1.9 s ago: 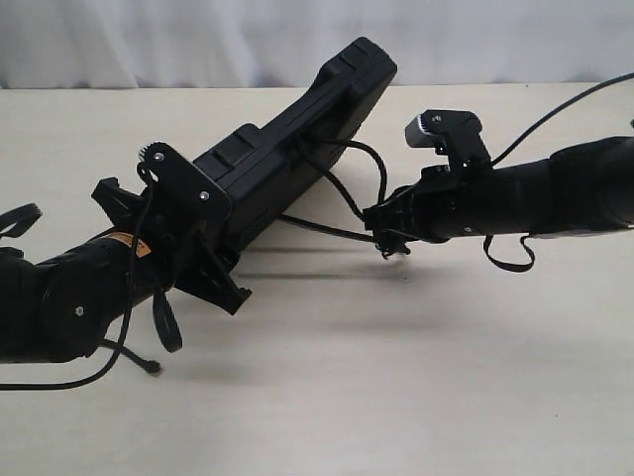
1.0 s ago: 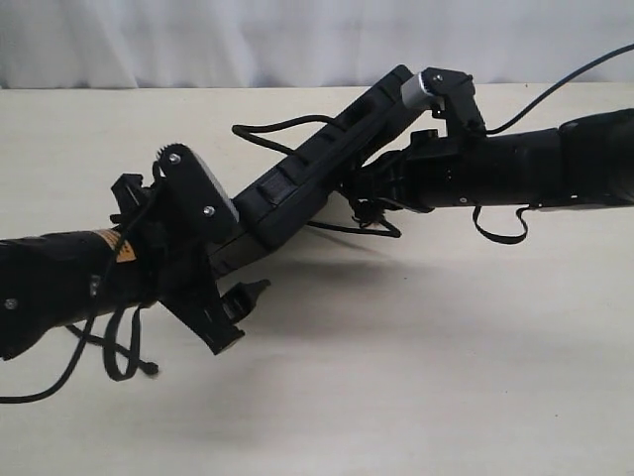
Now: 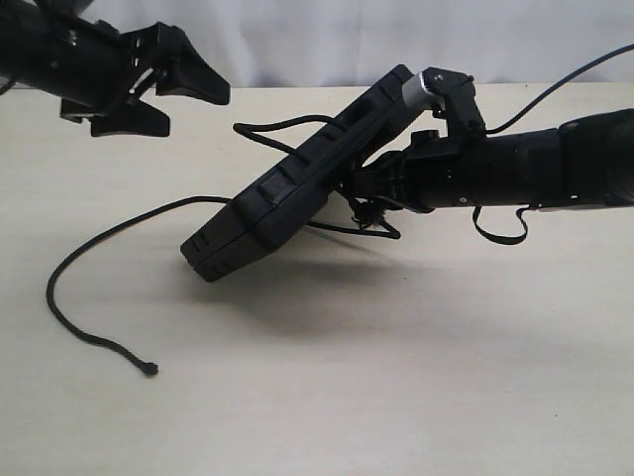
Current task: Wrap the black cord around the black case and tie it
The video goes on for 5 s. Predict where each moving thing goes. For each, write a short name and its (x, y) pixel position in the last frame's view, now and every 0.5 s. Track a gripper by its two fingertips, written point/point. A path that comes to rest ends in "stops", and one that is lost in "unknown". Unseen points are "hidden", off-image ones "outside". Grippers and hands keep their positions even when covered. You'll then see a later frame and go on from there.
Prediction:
black plastic case: (302, 175) (302, 175) (307, 210) (317, 246) (321, 261) stops
black cord: (227, 215) (227, 215) (224, 223) (223, 234) (223, 238) (223, 238) (223, 238) (222, 233) (223, 233) (220, 233) (232, 222)
robot's left gripper: (170, 123)/(226, 94) (246, 146)/(278, 113) (273, 128)/(274, 127) (300, 139)/(301, 138) (303, 141)/(304, 140) (302, 137)/(303, 137) (290, 131)/(309, 126) (108, 186)/(104, 225) (106, 303)/(74, 342) (116, 333)/(113, 337) (116, 255)/(115, 256)
robot's right gripper: (343, 184)/(346, 184) (343, 184)/(346, 184) (352, 234)/(396, 218) (405, 231)/(455, 205) (378, 266)/(414, 227) (355, 281)/(383, 248) (347, 276)/(351, 271) (354, 258)/(358, 254) (360, 256)/(364, 251) stops

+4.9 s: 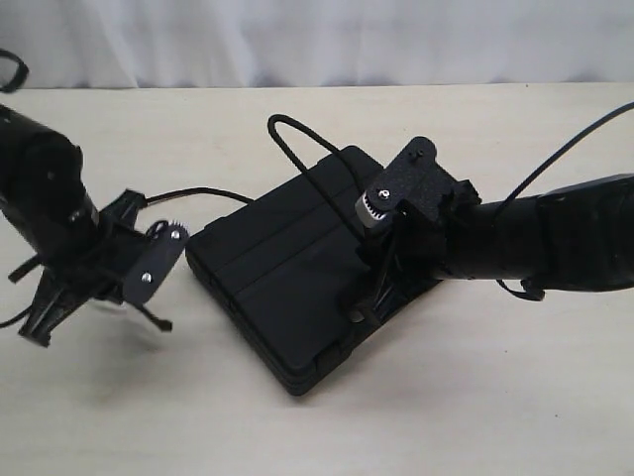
black cord: (224, 225) (263, 211) (281, 201) (284, 201) (292, 200) (302, 199) (306, 200) (307, 200) (307, 200) (308, 199) (312, 193)
robot's left gripper: (115, 300)/(115, 300) (203, 222)/(203, 223) (272, 176)/(272, 177) (285, 182)/(285, 183) (303, 181)/(303, 182) (332, 160)/(332, 161) (340, 153)/(340, 153) (343, 150)/(343, 151) (343, 150)/(343, 151) (343, 150)/(343, 151) (325, 113)/(324, 160)
robot's right gripper: (360, 256)/(364, 251) (345, 260)/(348, 255) (342, 262)/(346, 256) (347, 260)/(351, 255) (346, 261)/(353, 253) (354, 231)/(406, 194) (366, 148)/(399, 131) (387, 100)/(414, 95) (367, 135)/(392, 132) (369, 131)/(373, 131) (373, 113)/(376, 113)

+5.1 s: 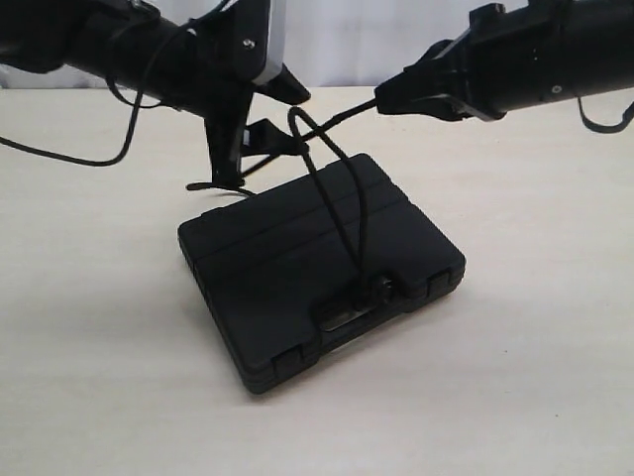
black plastic case: (318, 267) (318, 267) (318, 267) (318, 267) (318, 267) (315, 274) (308, 302) (342, 284) (367, 269) stops
black cord: (315, 188) (299, 188) (295, 206) (292, 204) (269, 189) (263, 188) (251, 194) (243, 193) (235, 193) (231, 201) (232, 204)
robot's left gripper: (303, 96)/(303, 148) (293, 33)/(295, 96) (329, 110)/(329, 163) (321, 125)/(322, 127) (268, 4)/(270, 6) outside outside outside (13, 68)/(16, 69) outside outside/(1, 129)
robot's right gripper: (378, 100)/(381, 99) (394, 63)/(397, 62) (394, 63)/(397, 62) (391, 64)/(401, 64) (447, 225)/(514, 228) (368, 297)/(428, 313) (399, 285)/(416, 290) (470, 264)/(485, 270) (457, 248)/(472, 252) (453, 241)/(469, 245) (455, 237)/(470, 241)

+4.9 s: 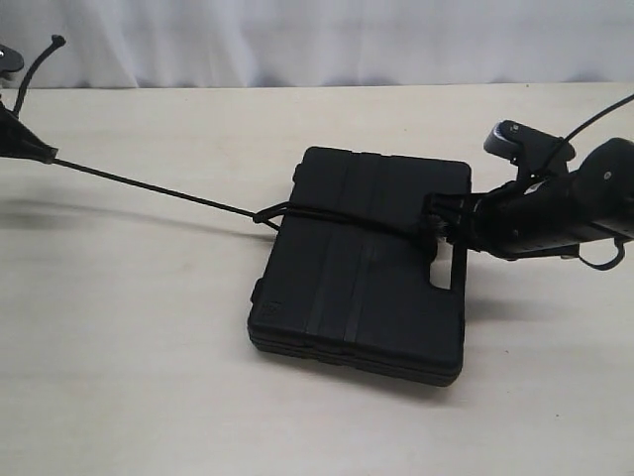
black plastic case: (363, 266) (370, 265) (377, 265) (349, 252) (340, 253) stops
black cord: (231, 203) (237, 208) (243, 213) (227, 216) stops
robot's left gripper: (2, 128)/(4, 129) outside outside outside/(30, 42) (134, 94)/(134, 95) (320, 149)/(321, 150) (99, 186)/(99, 186) outside outside outside outside
robot's right gripper: (454, 237)/(469, 242) (455, 236)/(470, 241) (461, 229)/(475, 234) (413, 202)/(431, 208) (524, 249)/(529, 248) (621, 312)/(626, 310) (632, 319)/outside outside (616, 312)/(621, 310) outside outside

